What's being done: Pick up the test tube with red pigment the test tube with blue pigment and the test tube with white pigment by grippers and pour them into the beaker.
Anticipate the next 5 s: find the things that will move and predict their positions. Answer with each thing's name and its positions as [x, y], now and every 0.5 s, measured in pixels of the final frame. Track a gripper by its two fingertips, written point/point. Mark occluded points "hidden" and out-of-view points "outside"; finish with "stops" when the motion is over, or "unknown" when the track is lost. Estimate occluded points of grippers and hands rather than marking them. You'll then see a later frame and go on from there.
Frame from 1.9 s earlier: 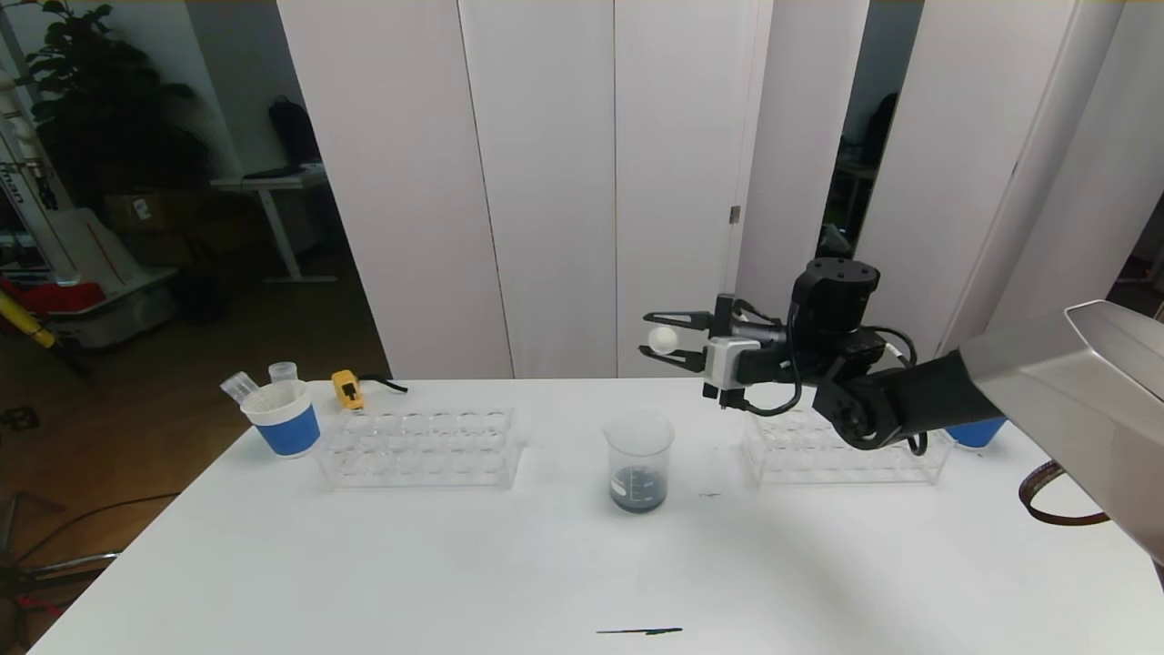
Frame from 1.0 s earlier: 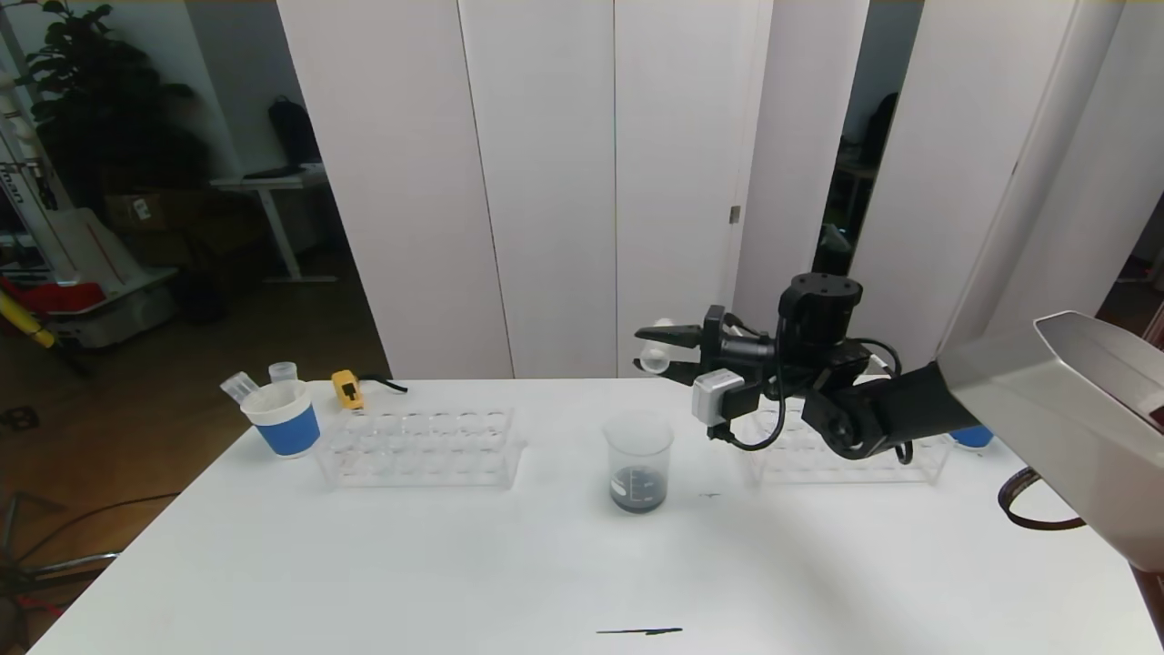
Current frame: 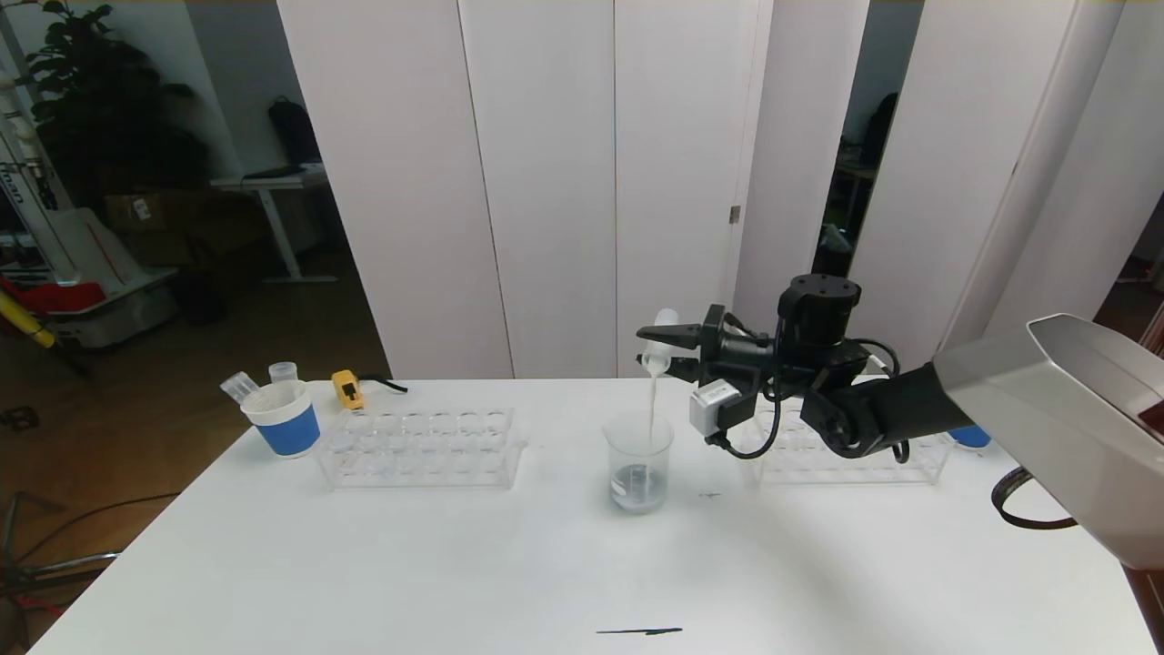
clear test tube with white pigment: [660, 342] [659, 334] [657, 327] [657, 310] [663, 275] [728, 249] [830, 260] [984, 257] [1064, 251] [1021, 297] [1008, 345]
black robot gripper: [637, 331]/[637, 358] [634, 327]/[635, 352] [630, 324]/[633, 346] [632, 303]/[632, 327] [642, 253]/[635, 284] [727, 211]/[701, 239] [845, 232]/[804, 243] [994, 231]/[959, 234] [1073, 227]/[1042, 227] [1032, 277]/[1003, 277] [1019, 323]/[990, 321]

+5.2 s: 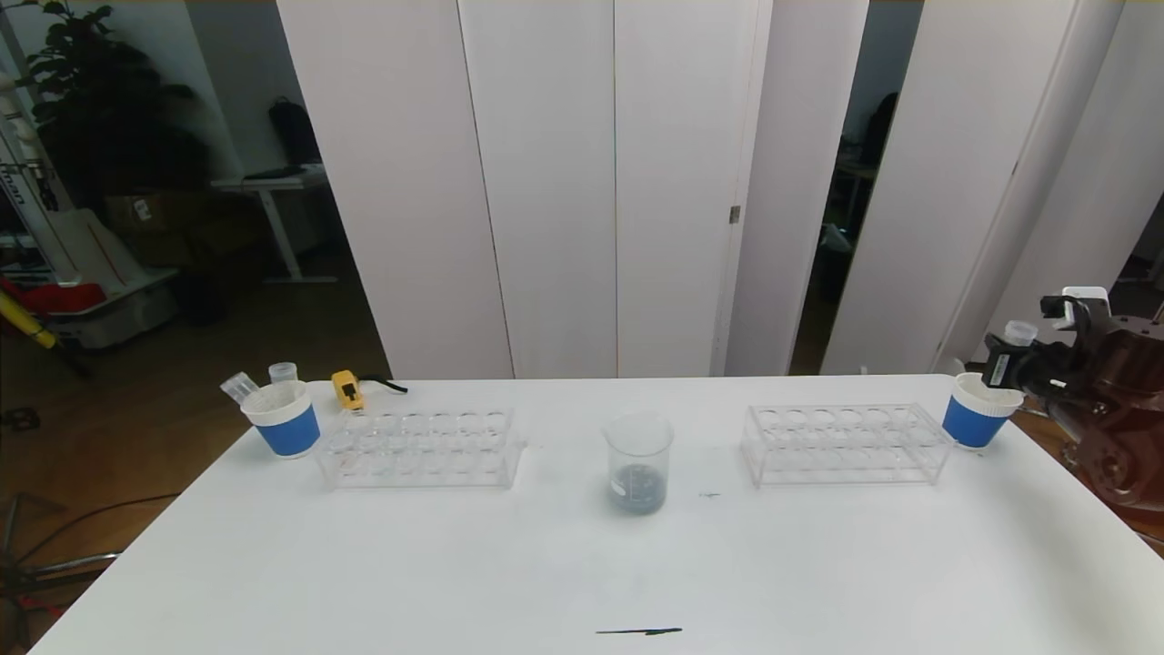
clear test tube with white pigment: [1004, 364] [1019, 376] [1028, 384] [1029, 387] [1026, 384] [1012, 384] [1002, 391] [1002, 395] stops
empty clear test tube: [995, 404] [974, 399] stops
black robot gripper: [1015, 342]/[986, 338] [1033, 354]/[1004, 351] [1042, 362]/[1015, 358] [1045, 367]/[1018, 364] [1040, 362]/[1013, 358] [1025, 362]/[996, 358] [1015, 371]/[988, 369] [1019, 373]/[984, 370] [1029, 371]/[968, 364] [1093, 301]/[1045, 293] outside

